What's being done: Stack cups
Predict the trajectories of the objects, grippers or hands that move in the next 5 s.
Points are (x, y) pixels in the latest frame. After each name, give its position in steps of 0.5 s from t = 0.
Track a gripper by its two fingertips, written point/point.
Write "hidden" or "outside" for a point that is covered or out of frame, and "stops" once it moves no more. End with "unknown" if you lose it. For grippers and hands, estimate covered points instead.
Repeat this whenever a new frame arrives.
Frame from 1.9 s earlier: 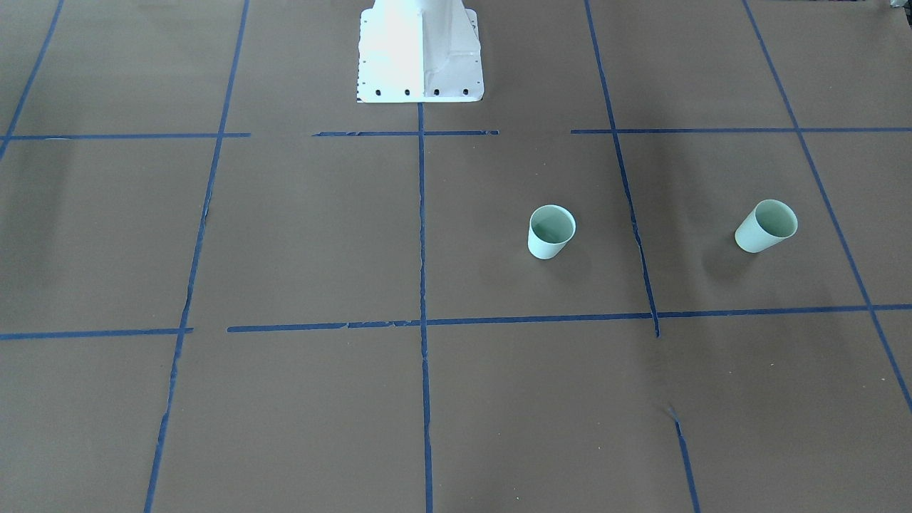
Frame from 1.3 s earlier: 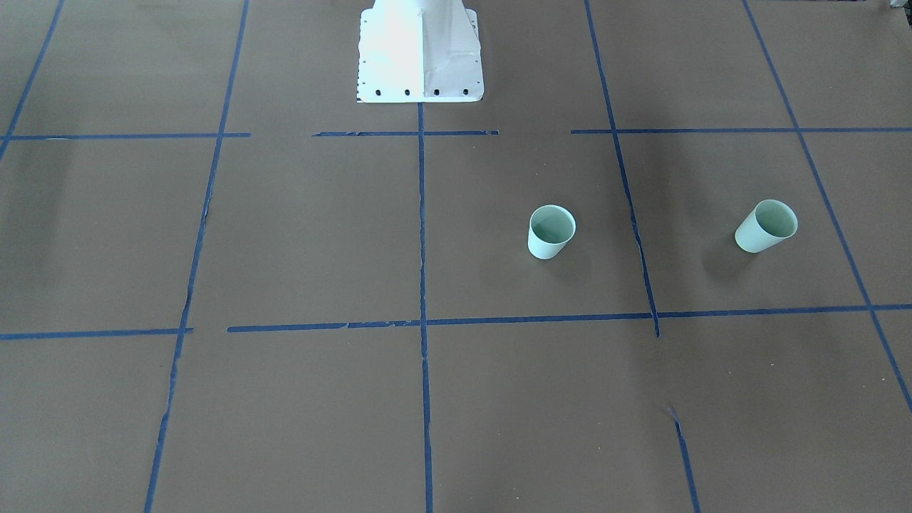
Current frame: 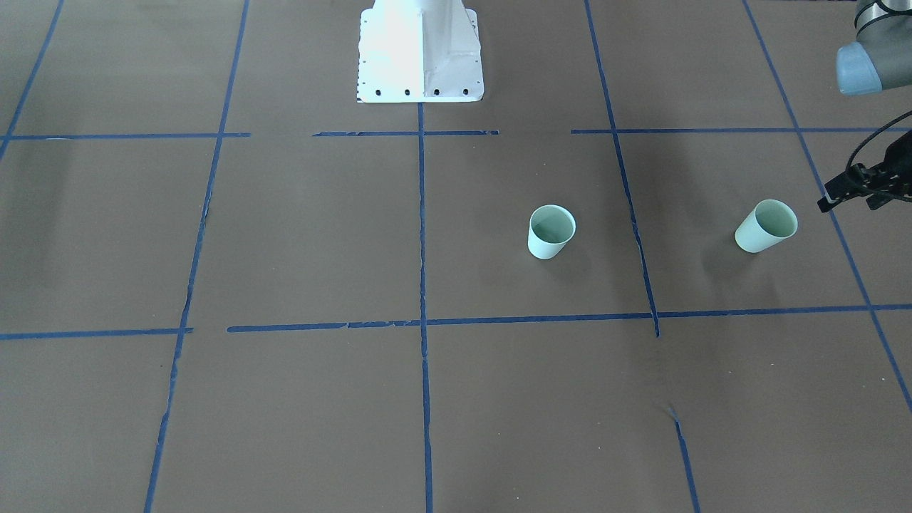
mint green cup: (765, 227) (765, 227) (765, 227) (765, 227) (760, 217) (749, 199) (727, 192) (631, 195) (590, 202) (570, 211) (562, 217)
robot's left gripper: (869, 207)/(823, 208) (833, 217)/(790, 218) (815, 219)/(774, 219) (792, 223)/(769, 222) (776, 223)/(775, 223) (769, 203)/(767, 203) (746, 189)/(744, 190) (645, 191)/(643, 191) (589, 200)/(588, 200) (583, 206)/(582, 207) (580, 205)/(579, 206)

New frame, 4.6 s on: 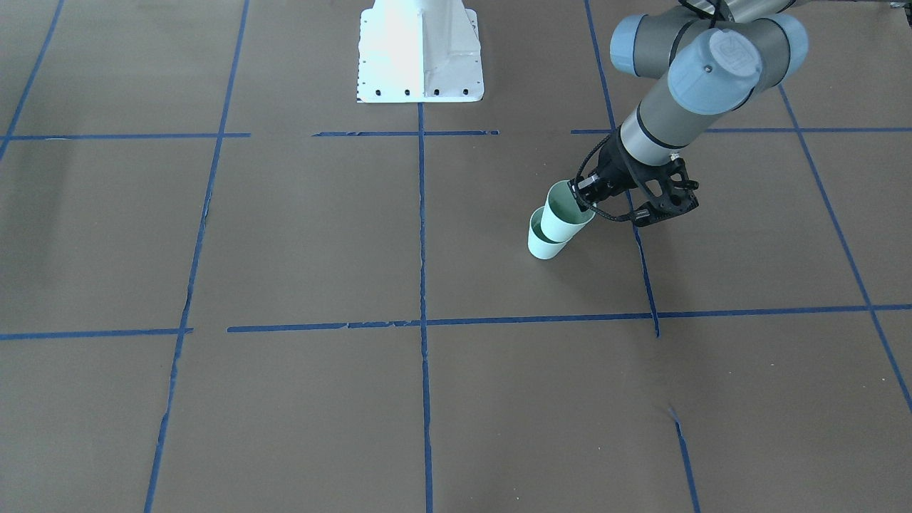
mint green cup: (567, 212) (561, 218) (555, 223) stops
robot's left gripper: (583, 206)/(581, 207) (580, 205)/(578, 205) (583, 202)/(572, 205) (610, 193)/(564, 204) (721, 228)/(667, 234) (903, 253)/(837, 250) outside outside outside stops

